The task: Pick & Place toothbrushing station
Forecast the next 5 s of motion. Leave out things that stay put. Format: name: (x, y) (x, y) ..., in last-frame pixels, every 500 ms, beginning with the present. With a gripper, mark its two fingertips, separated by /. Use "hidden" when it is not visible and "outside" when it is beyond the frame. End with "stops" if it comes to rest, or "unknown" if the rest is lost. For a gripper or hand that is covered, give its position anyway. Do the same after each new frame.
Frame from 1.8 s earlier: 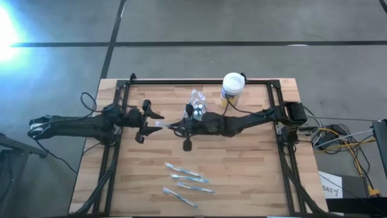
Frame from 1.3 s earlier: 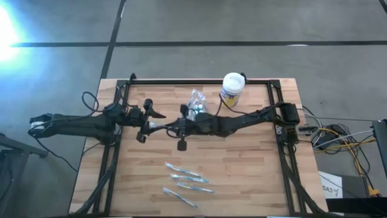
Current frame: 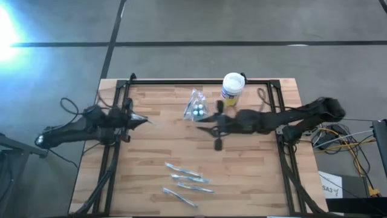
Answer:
wrapped blue toothbrush: (143, 120) (141, 118) (147, 122) (147, 120) (161, 114) (179, 107) (185, 107) (189, 109) stops
robot's left gripper: (147, 118)/(147, 119) (146, 117)/(146, 118) (150, 120)/(150, 121) (150, 121)/(150, 122) (159, 108)/(159, 109) (183, 100)/(183, 101) (189, 104)/(189, 105) (190, 106)/(190, 107) (190, 107)/(190, 108) (189, 105)/(190, 110) (178, 101)/(179, 106)
robot's right gripper: (197, 128)/(197, 123) (227, 126)/(227, 126) (232, 129)/(232, 128) (237, 128)/(237, 128) (237, 127)/(237, 127) (237, 127)/(237, 127) (236, 127)/(236, 127) (236, 127)/(236, 127) (236, 127)/(236, 127) (236, 128)/(236, 128) (230, 130)/(230, 130)

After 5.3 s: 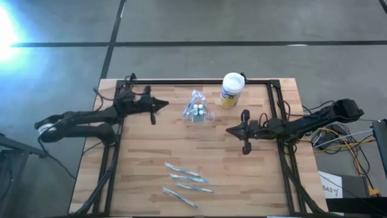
robot's left gripper: (168, 101)/(168, 101) (161, 107)/(161, 107) (153, 115)/(153, 116) (151, 127)/(151, 127) (152, 118)/(152, 120) stops
robot's right gripper: (226, 130)/(226, 130) (228, 130)/(228, 130) (229, 130)/(229, 130) (229, 129)/(229, 129) (226, 130)/(226, 130) (214, 136)/(214, 136) (199, 150)/(199, 147) (195, 163)/(195, 155) (191, 173)/(191, 165) (192, 175)/(193, 168) (183, 175)/(183, 167)

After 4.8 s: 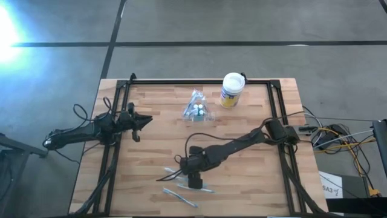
wrapped blue toothbrush: (183, 174) (183, 173) (183, 172) (183, 167) (182, 164) (196, 158) (222, 146) (239, 133) (248, 125) (251, 123) (253, 123)
robot's right gripper: (188, 175)/(188, 168) (181, 175)/(181, 167) (183, 174)/(182, 168) (185, 169)/(185, 168) (184, 165)/(184, 165) (198, 162)/(198, 161) (223, 147)/(223, 147) (238, 133)/(238, 133) (246, 128)/(246, 128) (247, 127)/(247, 127) (249, 125)/(249, 125)

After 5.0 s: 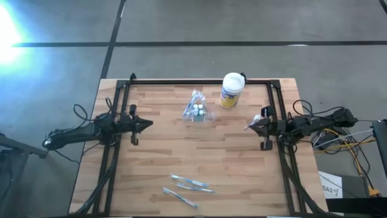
wrapped blue toothbrush: (253, 123) (241, 122) (229, 121) (217, 121) (212, 120) (208, 120) (204, 119) stops
robot's left gripper: (153, 123)/(153, 124) (151, 120)/(151, 120) (151, 118)/(151, 118) (164, 111)/(164, 111) (186, 107)/(186, 109) (197, 112)/(197, 119) (201, 110)/(200, 118) (204, 110)/(204, 118) (204, 109)/(204, 118) (204, 110)/(204, 115) (207, 113)/(207, 115)
robot's right gripper: (249, 125)/(249, 125) (249, 124)/(249, 124) (237, 125)/(237, 125) (216, 125)/(216, 124) (208, 120)/(208, 120) (205, 120)/(205, 119) stops

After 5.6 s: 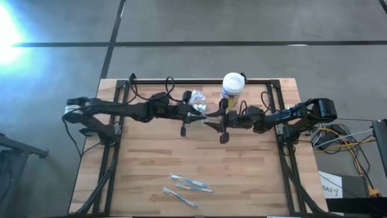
wrapped blue toothbrush: (203, 117) (191, 114) (170, 114) (156, 116) (151, 116) (141, 115) (142, 118) (148, 122) (151, 125) (146, 121) (158, 112)
robot's left gripper: (205, 114)/(205, 115) (193, 112)/(193, 113) (169, 112)/(169, 114) (156, 117)/(156, 118) (152, 115)/(152, 116) (146, 115)/(146, 116) (144, 119)/(144, 121) (149, 123)/(149, 124) (152, 126)/(151, 127) (148, 121)/(148, 123) (153, 105)/(153, 106)
robot's right gripper: (204, 122)/(204, 116) (211, 123)/(210, 115) (217, 123)/(217, 119) (231, 120)/(231, 120) (243, 118)/(243, 118) (249, 119)/(249, 119) stops

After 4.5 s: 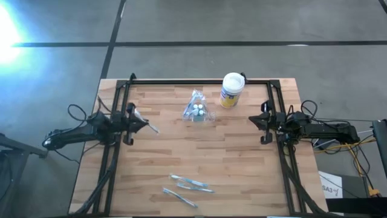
wrapped blue toothbrush: (146, 121) (158, 112) (171, 103) (180, 101) (187, 104) (189, 108) (189, 109) (187, 109) (189, 109) stops
robot's left gripper: (148, 121)/(148, 123) (153, 105)/(153, 106) (173, 96)/(173, 97) (182, 99)/(182, 100) (188, 102)/(188, 102) (191, 105)/(191, 106) (191, 107)/(191, 108) (189, 108)/(189, 109) (189, 107)/(189, 112) (187, 103)/(189, 110) (168, 99)/(170, 107)

